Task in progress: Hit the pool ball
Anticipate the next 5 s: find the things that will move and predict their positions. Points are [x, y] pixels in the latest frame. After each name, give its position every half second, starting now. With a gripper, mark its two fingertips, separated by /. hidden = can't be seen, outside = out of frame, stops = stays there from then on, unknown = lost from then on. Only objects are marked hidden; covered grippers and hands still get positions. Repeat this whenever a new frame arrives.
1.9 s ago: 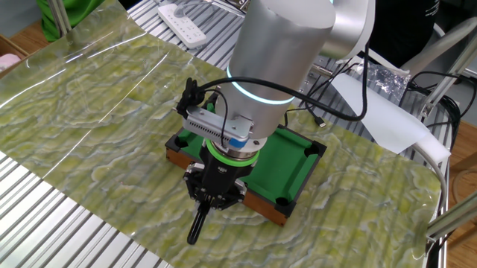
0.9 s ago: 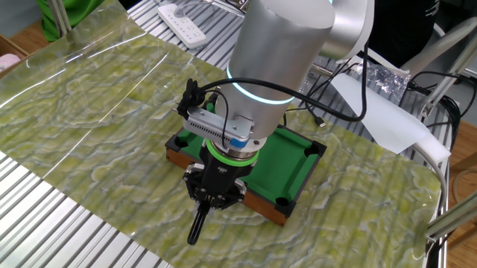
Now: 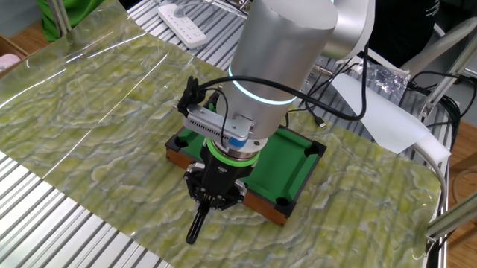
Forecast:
wooden pool cue with black handle: [215, 179] [215, 179] [215, 179] [215, 180] [215, 180] [215, 180] [215, 180] [215, 180] [218, 181] [231, 181] [244, 179]
black robot gripper: [202, 203]/[209, 206] [202, 203]/[209, 206] [202, 203]/[209, 206] [202, 204]/[209, 207] [202, 204]/[209, 207] [202, 204]/[209, 207] [202, 204]/[209, 207] [202, 204]/[210, 207] [205, 205]/[212, 208] [217, 205]/[225, 208] [230, 202]/[238, 205]

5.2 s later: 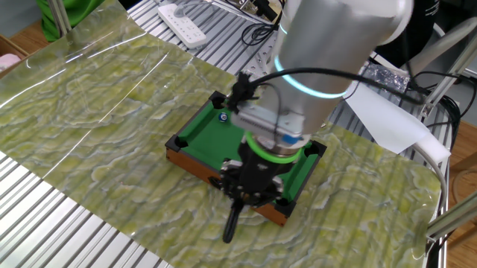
wooden pool cue with black handle: [250, 176] [271, 169] [277, 169] [270, 169] [262, 170] [250, 168] [236, 165] stops
black robot gripper: [236, 200]/[243, 203] [257, 194]/[264, 197] [262, 194]/[270, 197] [256, 194]/[263, 197] [248, 194]/[255, 197] [236, 193]/[244, 196] [222, 190]/[230, 193] stops

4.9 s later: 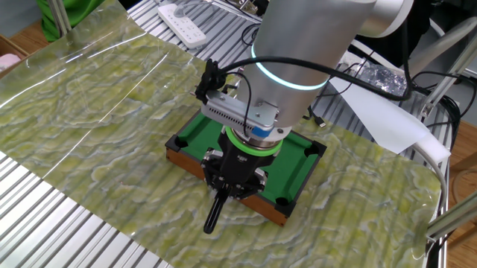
wooden pool cue with black handle: [233, 167] [234, 167] [234, 167] [235, 167] [233, 167] [227, 169] [219, 172] [204, 177] [183, 178] [157, 179] [145, 179]
black robot gripper: [219, 191]/[227, 194] [219, 191]/[227, 194] [219, 191]/[227, 194] [219, 191]/[227, 194] [218, 191]/[225, 194] [212, 194]/[219, 197] [204, 197]/[211, 200] [188, 204]/[196, 207] [166, 205]/[175, 209] [141, 206]/[149, 210] [127, 206]/[135, 210]

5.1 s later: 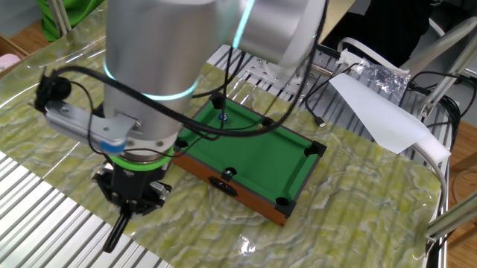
wooden pool cue with black handle: [143, 179] [141, 179] [137, 180] [135, 180] [136, 182] [138, 185] [137, 187] [139, 188] [141, 189] stops
black robot gripper: [124, 206]/[133, 210] [120, 208]/[129, 212] [116, 209]/[124, 214] [113, 209]/[121, 214] [113, 209]/[121, 214] [114, 209]/[122, 214] [113, 211]/[121, 216] [115, 209]/[123, 215] [117, 210]/[124, 216] stops

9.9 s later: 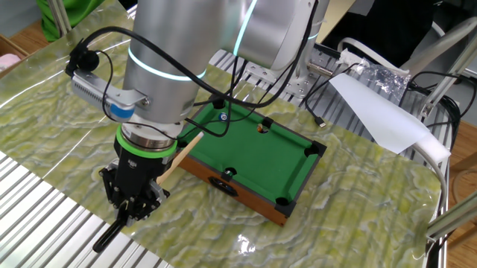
wooden pool cue with black handle: [149, 191] [149, 192] [150, 192] [150, 192] [149, 193] [148, 188] [148, 188] [154, 188] [152, 182] [157, 179] [162, 177]
black robot gripper: [125, 214]/[132, 220] [126, 213]/[133, 219] [126, 213]/[133, 219] [126, 213]/[133, 219] [125, 214]/[132, 220] [126, 206]/[133, 212] [125, 206]/[132, 212] [132, 207]/[139, 213] [130, 200]/[137, 206] [136, 195]/[143, 201] [142, 194]/[149, 199]

